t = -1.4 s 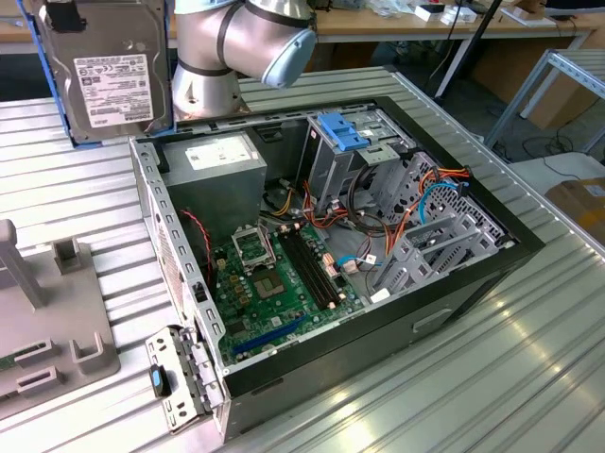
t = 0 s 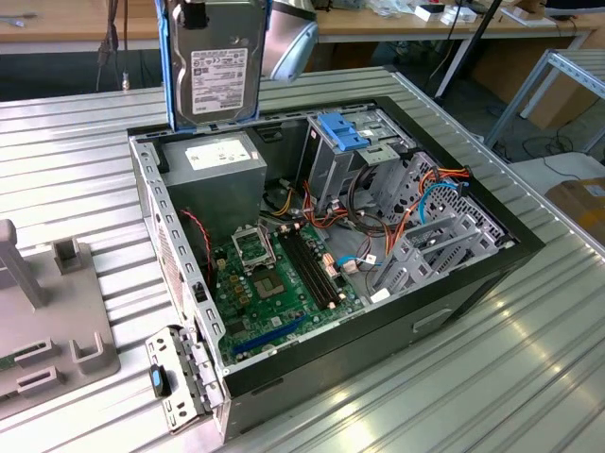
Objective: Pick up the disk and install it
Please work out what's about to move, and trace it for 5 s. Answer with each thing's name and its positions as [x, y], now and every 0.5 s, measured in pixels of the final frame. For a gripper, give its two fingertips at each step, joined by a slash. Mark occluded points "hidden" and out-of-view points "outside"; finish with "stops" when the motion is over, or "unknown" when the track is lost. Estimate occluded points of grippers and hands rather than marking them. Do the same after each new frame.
hard drive in blue caddy: [214, 59] [225, 60] [236, 61] [247, 63] [258, 64] [269, 77] [275, 85] [281, 92] [286, 98] [294, 108] [302, 118]
gripper: [182, 15]/[191, 28] [211, 15]/[221, 27] [223, 14]/[233, 26] [225, 15]/[236, 28] [233, 24]/[244, 37] [243, 37]/[255, 51] [249, 44]/[261, 58] [254, 50]/[267, 65] [260, 56]/[273, 72] [268, 66]/[281, 82] [276, 76]/[290, 93]

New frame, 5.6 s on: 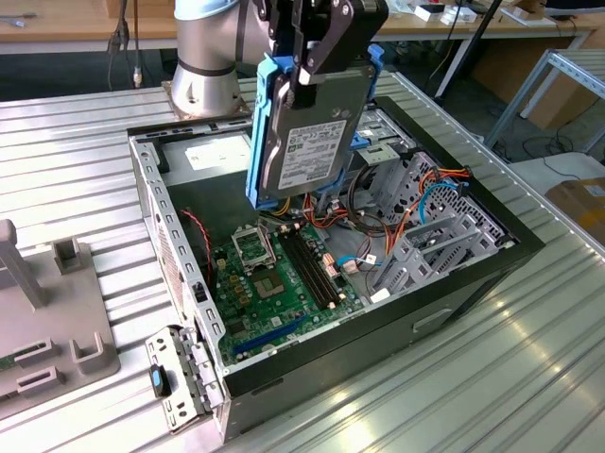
hard drive in blue caddy: [312, 130] [315, 133] [315, 134] [319, 139] [322, 141] [326, 140] [331, 140] [333, 140] [336, 140] [341, 139] [345, 139]
gripper: [287, 89]/[302, 108] [288, 90]/[303, 109] [291, 94]/[306, 113] [293, 97]/[310, 116] [294, 98]/[310, 117] [299, 97]/[316, 116] [306, 96]/[322, 115] [307, 96]/[323, 115] [311, 95]/[328, 114] [317, 95]/[334, 113] [320, 94]/[336, 112]

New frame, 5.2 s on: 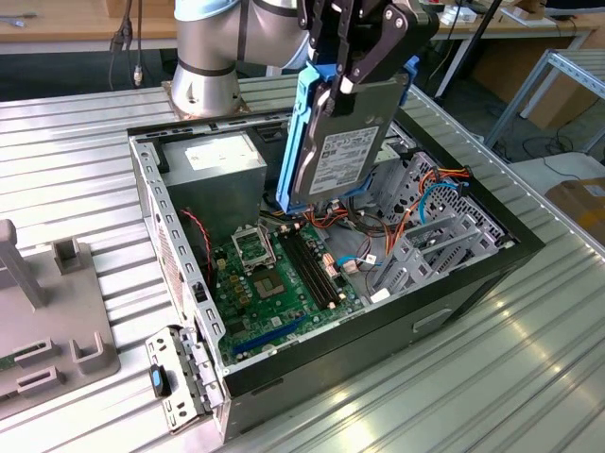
hard drive in blue caddy: [346, 139] [350, 138] [354, 138] [360, 138] [365, 138] [371, 139] [376, 139] [379, 140] [383, 141] [387, 141] [396, 149]
gripper: [321, 94]/[338, 112] [324, 93]/[341, 112] [332, 92]/[349, 110] [342, 91]/[359, 109] [349, 92]/[366, 109] [354, 95]/[371, 113] [354, 95]/[372, 113] [354, 95]/[372, 113] [355, 95]/[372, 113] [365, 95]/[383, 113] [379, 106]/[398, 125]

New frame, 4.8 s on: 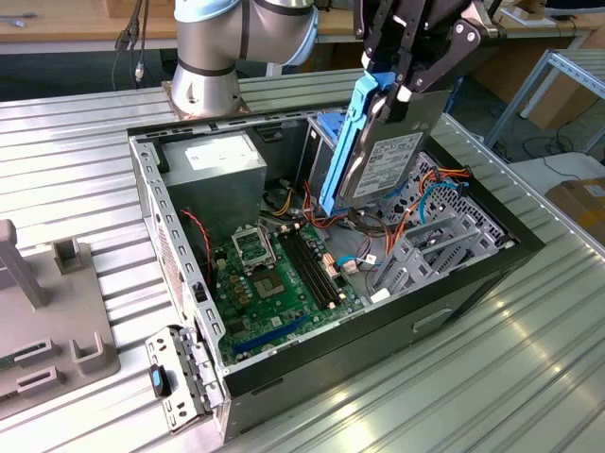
hard drive in blue caddy: [390, 143] [403, 157] [414, 168] [425, 177] [443, 174] [460, 171] [471, 168] [475, 168] [475, 169] [477, 170] [476, 174]
gripper: [374, 102]/[392, 120] [390, 116]/[409, 135] [403, 128]/[424, 148] [410, 133]/[431, 153] [433, 130]/[454, 149] [460, 126]/[481, 144] [476, 124]/[497, 141] [478, 127]/[499, 144] [477, 129]/[498, 146] [479, 128]/[500, 145] [477, 133]/[496, 150]

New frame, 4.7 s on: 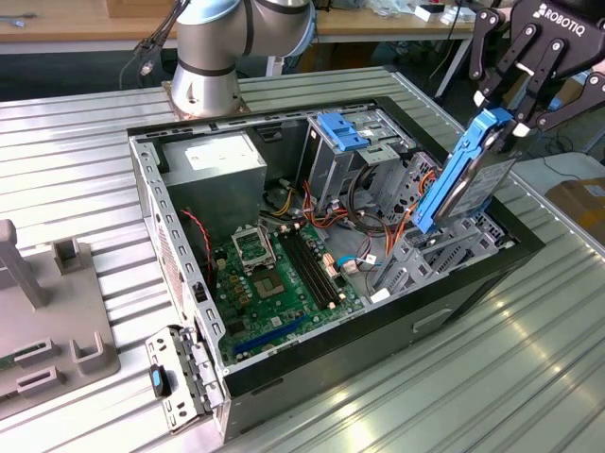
hard drive in blue caddy: [477, 171] [475, 177] [473, 180] [473, 181] [471, 184] [469, 187] [468, 190] stops
gripper: [478, 130]/[498, 147] [476, 135]/[495, 152] [474, 140]/[493, 156] [473, 141]/[492, 158] [471, 144]/[490, 161] [469, 147]/[487, 164] [468, 149]/[486, 166] stops

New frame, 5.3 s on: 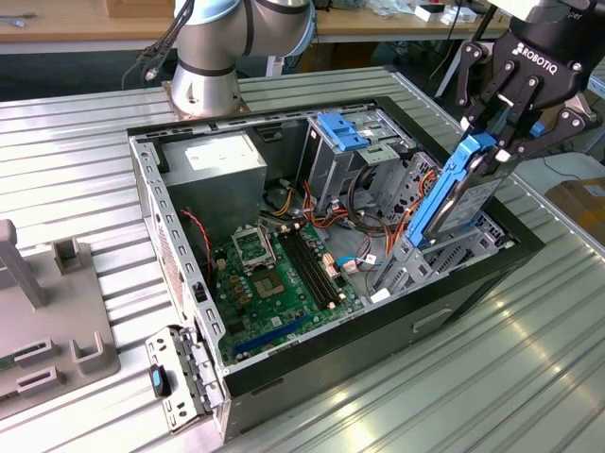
hard drive in blue caddy: [466, 193] [465, 196] [464, 197] [464, 198] [461, 201] [457, 209] [450, 218] [444, 227] [438, 236] [436, 238] [434, 241]
gripper: [466, 152]/[484, 169] [464, 155]/[482, 171] [463, 156]/[481, 173] [463, 156]/[481, 173] [459, 161]/[477, 178] [449, 179]/[466, 195] [443, 189]/[459, 205] [441, 194]/[456, 210] [436, 201]/[451, 217] [435, 202]/[450, 218] [432, 207]/[447, 223]

